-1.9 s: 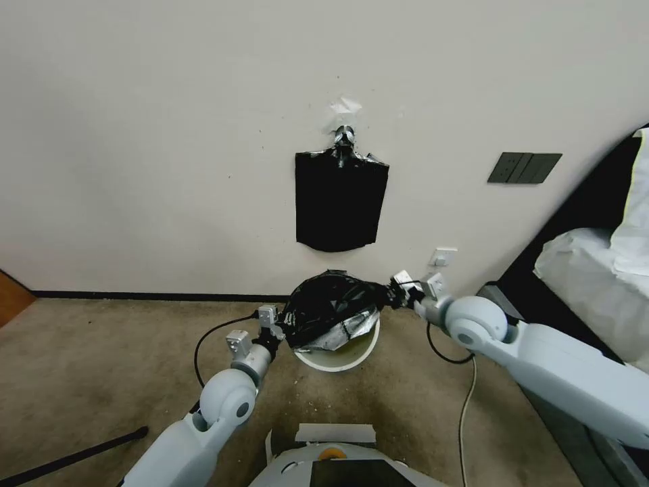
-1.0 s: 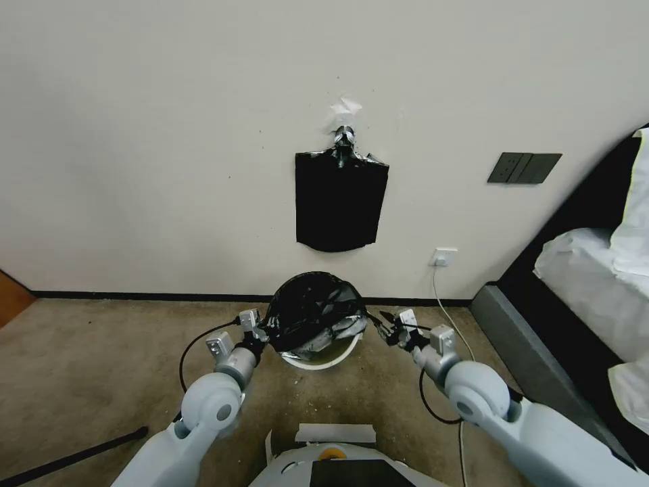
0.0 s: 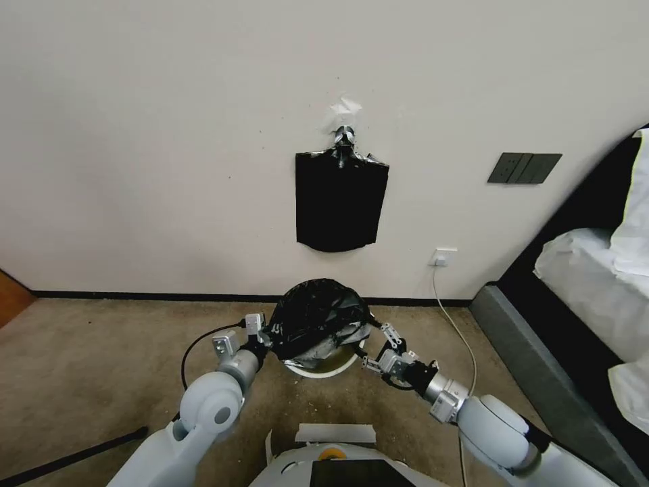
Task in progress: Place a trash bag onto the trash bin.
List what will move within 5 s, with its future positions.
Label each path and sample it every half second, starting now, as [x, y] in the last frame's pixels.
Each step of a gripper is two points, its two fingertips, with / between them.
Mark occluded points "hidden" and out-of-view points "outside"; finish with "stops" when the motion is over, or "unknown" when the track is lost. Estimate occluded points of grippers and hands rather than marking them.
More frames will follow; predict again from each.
black plastic trash bag: [320, 322] [322, 322] [323, 326] [324, 330] [324, 334] [326, 332] [327, 330] [328, 329] [330, 331] stops
round white trash bin: [320, 330] [321, 331] [322, 331] [323, 332] [324, 333] [326, 332] [327, 331] [328, 330] [330, 332] stops
robot's left gripper: [284, 318]/[284, 318] [285, 319]/[285, 318] [286, 317]/[286, 317] [283, 318]/[284, 318] [288, 328]/[289, 327] [281, 320]/[281, 320] [282, 314]/[283, 314] [294, 315]/[294, 315] stops
robot's right gripper: [363, 317]/[348, 342] [349, 334]/[346, 340] [343, 346]/[343, 346] [344, 385]/[344, 385] [355, 376]/[355, 376] [359, 375]/[354, 389] [354, 354]/[340, 371] [344, 323]/[344, 323] [317, 325]/[317, 325] [320, 329]/[320, 329] [326, 328]/[326, 329]

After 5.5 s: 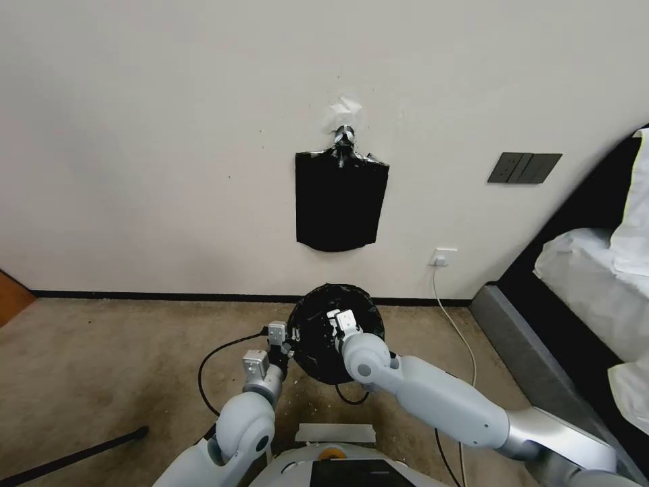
black plastic trash bag: [336, 334] [337, 335] [337, 337] [339, 337] [341, 338] [342, 339] [342, 341] [342, 342] [337, 344] [335, 346] [333, 349]
round white trash bin: [336, 335] [337, 336] [337, 338] [339, 338] [341, 339] [342, 340] [342, 342] [342, 343] [337, 345] [334, 348] [331, 352]
robot's left gripper: [298, 317]/[298, 317] [299, 318]/[300, 318] [300, 320]/[300, 320] [300, 320]/[301, 320] [302, 321]/[303, 321] [303, 322]/[303, 322] [303, 323]/[303, 323] [303, 324]/[303, 324] [299, 335]/[300, 335] [296, 351]/[297, 351] [295, 352]/[298, 351]
robot's right gripper: [328, 327]/[328, 327] [328, 327]/[328, 328] [330, 328]/[330, 328] [330, 329]/[330, 329] [329, 329]/[329, 329] [329, 331]/[328, 331] [328, 331]/[328, 331] [325, 331]/[324, 331] [339, 335]/[321, 339] [355, 335]/[324, 342] [357, 335]/[326, 342]

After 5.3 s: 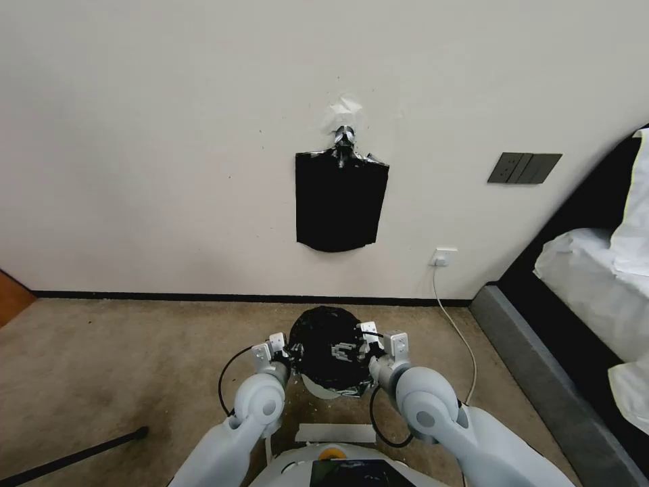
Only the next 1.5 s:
robot's left gripper: [289, 347]/[301, 344] [255, 317]/[287, 317] [218, 335]/[256, 334] [218, 335]/[256, 334]
robot's right gripper: [359, 333]/[329, 339] [398, 309]/[365, 316] [431, 332]/[394, 333] [430, 331]/[394, 332]

